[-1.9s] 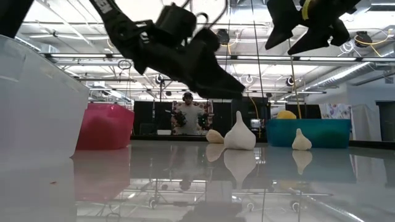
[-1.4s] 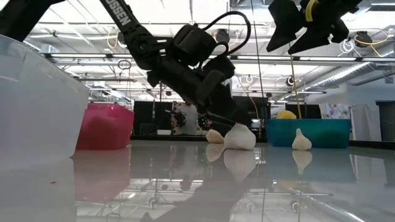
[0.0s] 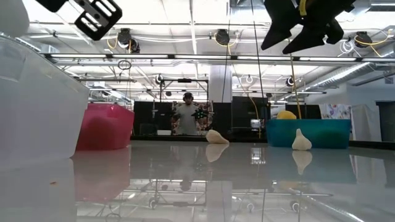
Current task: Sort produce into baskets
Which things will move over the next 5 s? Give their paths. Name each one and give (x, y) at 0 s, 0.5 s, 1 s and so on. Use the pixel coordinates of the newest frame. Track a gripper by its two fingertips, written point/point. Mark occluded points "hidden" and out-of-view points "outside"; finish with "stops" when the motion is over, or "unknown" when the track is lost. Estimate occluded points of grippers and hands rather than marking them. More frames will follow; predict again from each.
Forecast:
robot's left gripper: outside outside (70, 39)/(38, 15) (134, 92)/(134, 92) (101, 126)/(109, 126) (108, 129)/(117, 128) (104, 137)/(117, 137) (109, 138)/(118, 138) (111, 125)/(118, 123) (123, 72)/(123, 59) (10, 32)/outside
robot's right gripper: (262, 49)/(283, 53) (253, 44)/(272, 50) (253, 44)/(272, 50) (253, 44)/(272, 50) (250, 57)/(269, 58) (247, 66)/(267, 65) (247, 66)/(266, 65) (247, 66)/(266, 65) (245, 65)/(265, 64) (232, 60)/(251, 61) (229, 58)/(247, 61)

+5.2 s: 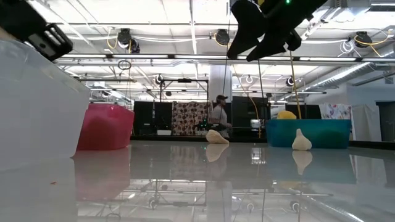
beige garlic bulb: hidden hidden hidden hidden hidden hidden hidden (384, 136) (274, 60) (133, 8) (55, 13)
robot's left gripper: outside outside outside (26, 41)/outside (120, 57)/(87, 56) (133, 7)/(114, 2) (139, 5)/(122, 1) (146, 5)/(131, 1) (145, 5)/(130, 1) (143, 11)/(127, 5) (146, 17)/(130, 11)
robot's right gripper: (228, 57)/(246, 60) (226, 57)/(244, 62) (226, 57)/(244, 62) (231, 66)/(249, 73) (263, 96)/(287, 99) (360, 118)/(385, 127) outside outside (272, 79)/(276, 95) outside outside/(20, 5)

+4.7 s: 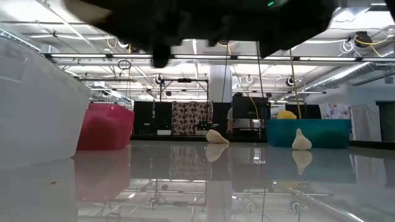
beige garlic bulb: (216, 137) (216, 137) (216, 137) (216, 137) (216, 137) (216, 137) (217, 137) (218, 137) (206, 123) (144, 56) hidden
beige garlic bulb: (88, 7) (32, 17) hidden hidden hidden hidden hidden hidden hidden hidden hidden
robot's left gripper: (144, 10)/(129, 4) (145, 23)/(128, 18) (143, 26)/(126, 21) (148, 36)/(136, 33) (151, 45)/(142, 42) (146, 51)/(137, 48) (146, 50)/(135, 45) (146, 50)/(135, 45) (144, 52)/(133, 48) (142, 53)/(129, 48) (143, 51)/(130, 45)
robot's right gripper: outside/(83, 12) outside/(9, 7) (18, 21)/(47, 64) (189, 102)/(195, 110) (217, 117)/(219, 110) (214, 126)/(218, 124) (208, 130)/(213, 128) (211, 140)/(216, 138) (199, 123)/(202, 125) (142, 51)/(140, 64) outside

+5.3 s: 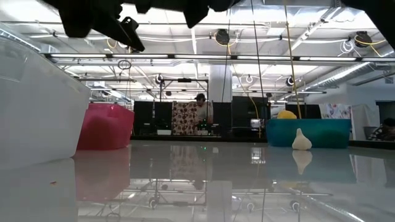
robot's left gripper: (143, 51)/(130, 45) (141, 52)/(127, 45) (141, 52)/(127, 45) (141, 52)/(127, 46) (139, 52)/(125, 44) (139, 52)/(125, 44) (139, 52)/(125, 44) (139, 52)/(125, 44) (140, 65)/(125, 58) (141, 75)/(126, 69) (141, 75)/(126, 69)
robot's right gripper: outside outside (132, 46)/(149, 89) (323, 84)/(320, 107) outside/(386, 50) outside outside outside outside outside outside

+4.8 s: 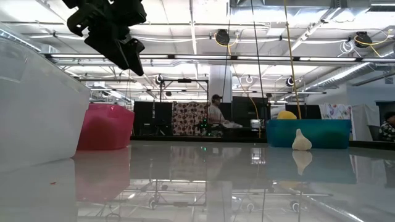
small cream garlic bulb: (301, 141) (301, 141) (301, 141) (301, 141) (301, 141) (301, 141) (301, 141) (301, 141) (301, 141) (291, 141) (278, 141)
robot's left gripper: (141, 75)/(126, 69) (142, 74)/(128, 68) (143, 73)/(128, 66) (130, 78)/(112, 71) (130, 78)/(113, 71) (132, 77)/(115, 70) (140, 73)/(123, 66) (142, 72)/(125, 65) (144, 71)/(127, 64) stops
robot's right gripper: outside outside (281, 51)/(293, 83) outside/(50, 21) outside (88, 15)/(107, 57) (280, 93)/(289, 86) (300, 130)/(309, 120) (298, 138)/(311, 134) (304, 141)/(308, 140) (290, 136)/(293, 135)

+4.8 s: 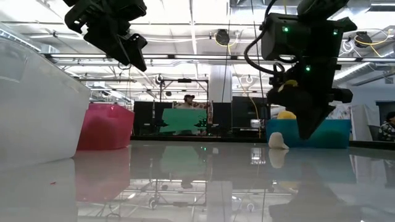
small cream garlic bulb: (278, 141) (278, 141) (278, 141) (277, 141) (237, 123) (118, 57) hidden hidden hidden hidden hidden
robot's left gripper: (144, 70)/(127, 64) (146, 69)/(129, 63) (145, 69)/(129, 63) (145, 69)/(128, 63) (144, 70)/(128, 63) (142, 72)/(125, 64) (142, 71)/(126, 64) (144, 70)/(129, 62) (170, 45)/(159, 37) (161, 44)/(154, 35) (132, 34)/(126, 19)
robot's right gripper: (304, 141)/(305, 140) (281, 133)/(291, 132) (265, 129)/(287, 129) (263, 152)/(283, 149) (249, 140)/(255, 141) (120, 55)/(127, 66) outside outside/(45, 18) (179, 7)/(182, 16) (226, 48)/(226, 51) (259, 54)/(259, 56)

